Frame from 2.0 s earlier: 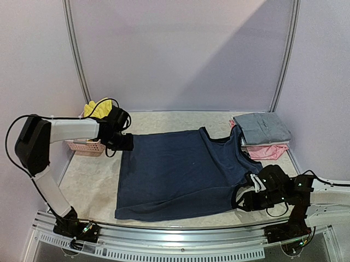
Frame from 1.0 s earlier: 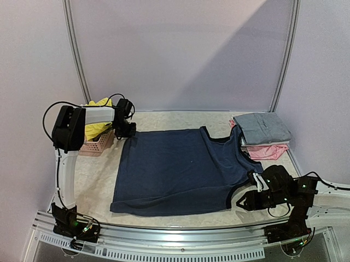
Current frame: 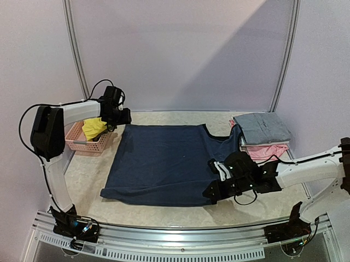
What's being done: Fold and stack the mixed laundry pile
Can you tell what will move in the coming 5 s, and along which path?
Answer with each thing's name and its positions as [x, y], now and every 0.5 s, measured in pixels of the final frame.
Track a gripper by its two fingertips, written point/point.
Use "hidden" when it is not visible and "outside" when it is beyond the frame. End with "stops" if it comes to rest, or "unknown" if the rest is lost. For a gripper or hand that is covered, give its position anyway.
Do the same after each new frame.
robot's left gripper: [121, 122]/[131, 120] [129, 137]/[137, 136] [130, 131]/[136, 130] [123, 126]/[134, 124] [101, 147]/[122, 148] [102, 179]/[118, 181] [104, 196]/[115, 197] [106, 197]/[116, 199] [107, 196]/[117, 197] [106, 195]/[115, 194] [115, 197]/[115, 197]
robot's right gripper: [203, 195]/[206, 194] [203, 197]/[206, 197] [213, 201]/[216, 201] [205, 197]/[213, 195] [205, 189]/[220, 186] [221, 202]/[234, 200] [223, 206]/[233, 205] [220, 206]/[229, 205] [217, 205]/[222, 204] stops

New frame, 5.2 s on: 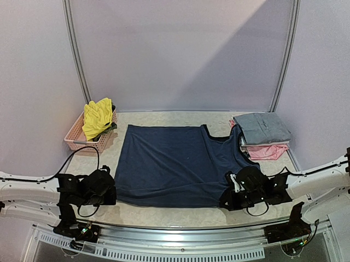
navy blue tank top: [178, 165] [178, 162] [181, 157] stops
robot's left gripper: [115, 196]/[115, 196] [117, 186]/[117, 186] [113, 172]/[113, 172] [117, 165]/[117, 165] [118, 165]/[119, 165] [102, 158]/[117, 158] [123, 167]/[132, 169] [132, 170]/[139, 171] [132, 159]/[139, 159] [119, 149]/[133, 149] [107, 173]/[121, 172]
robot's right gripper: [220, 205]/[221, 205] [219, 188]/[220, 187] [220, 168]/[222, 167] [220, 160]/[221, 160] [217, 160]/[219, 160] [210, 156]/[218, 155] [201, 152]/[210, 151] [193, 175]/[196, 174] [194, 176]/[198, 175] [194, 176]/[201, 175] [206, 168]/[213, 167]

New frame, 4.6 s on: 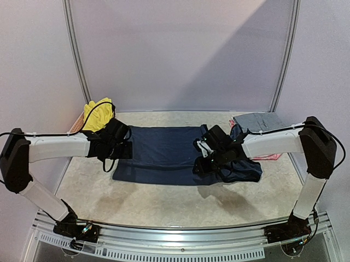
navy blue tank top: [184, 157] [184, 157] [184, 157] [184, 157] [183, 157] [181, 159] [180, 164] stops
robot's left gripper: [116, 151]/[130, 151] [107, 178]/[120, 177] [111, 180]/[121, 179] [116, 176]/[120, 176] [116, 177]/[116, 177] [109, 177]/[109, 177] [100, 184]/[107, 180] [110, 176]/[115, 175] [115, 180]/[120, 180] [109, 177]/[116, 176] [101, 154]/[119, 153]
robot's right gripper: [194, 172]/[200, 170] [214, 172]/[222, 171] [223, 178]/[232, 177] [220, 181]/[225, 181] [224, 183]/[225, 183] [232, 181]/[232, 181] [228, 192]/[235, 192] [205, 174]/[209, 173] [208, 178]/[211, 178] [210, 171]/[218, 170] [201, 131]/[212, 131]

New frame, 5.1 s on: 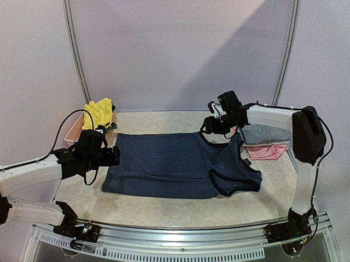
robot's left gripper: [102, 153]/[120, 153] [105, 158]/[120, 158] [105, 160]/[119, 160] [108, 160]/[121, 160] [115, 137]/[127, 136] [120, 129]/[128, 128] [123, 130]/[129, 130] [125, 131]/[130, 131] [128, 131]/[128, 131] [125, 129]/[125, 129] [120, 133]/[120, 133]
robot's right gripper: [201, 130]/[211, 131] [198, 129]/[205, 132] [197, 132]/[203, 134] [200, 133]/[200, 134] [202, 133]/[203, 133] [208, 133]/[208, 133] [208, 137]/[209, 137] [208, 137]/[208, 137] [208, 137]/[208, 137] [209, 128]/[209, 129] [210, 140]/[210, 140]

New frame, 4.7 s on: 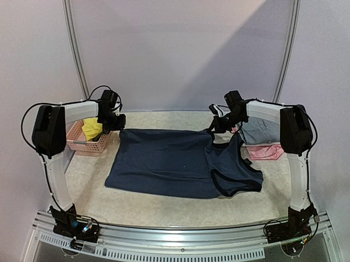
robot's left gripper: [122, 128]/[122, 128] [120, 140]/[120, 140] [121, 148]/[121, 148] [109, 144]/[120, 143] [112, 147]/[121, 146] [116, 148]/[122, 148] [122, 147]/[122, 147] [120, 143]/[120, 143] [116, 147]/[122, 146] [118, 156]/[123, 155] [120, 155]/[123, 155]
robot's right gripper: [208, 132]/[209, 132] [210, 144]/[211, 144] [212, 154]/[214, 154] [208, 141]/[215, 142] [203, 138]/[209, 140] [204, 139]/[205, 140] [205, 141]/[205, 141] [210, 139]/[210, 139] stops

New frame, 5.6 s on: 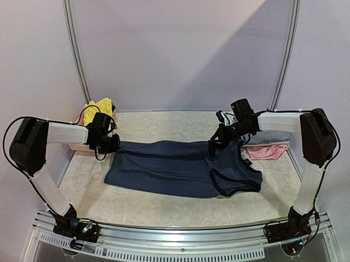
navy blue tank top: [183, 168] [180, 168] [180, 168] [180, 168] [179, 167] [175, 165] [175, 166] [170, 176] [165, 185] stops
robot's left gripper: [117, 148]/[117, 148] [114, 154]/[114, 154] [109, 147]/[118, 146] [128, 142]/[135, 142] [124, 152]/[131, 152] [115, 168]/[121, 168] [134, 187]/[140, 187] [140, 211]/[146, 212] [137, 206]/[148, 209] [137, 169]/[154, 175] [161, 150]/[177, 158]
robot's right gripper: [211, 140]/[212, 140] [211, 150]/[211, 150] [209, 154]/[214, 155] [199, 148]/[204, 149] [199, 153]/[203, 153] [186, 141]/[189, 142] [180, 138]/[184, 139] [156, 150]/[160, 151] [148, 154]/[153, 155] [162, 117]/[174, 116] [211, 134]/[228, 134]

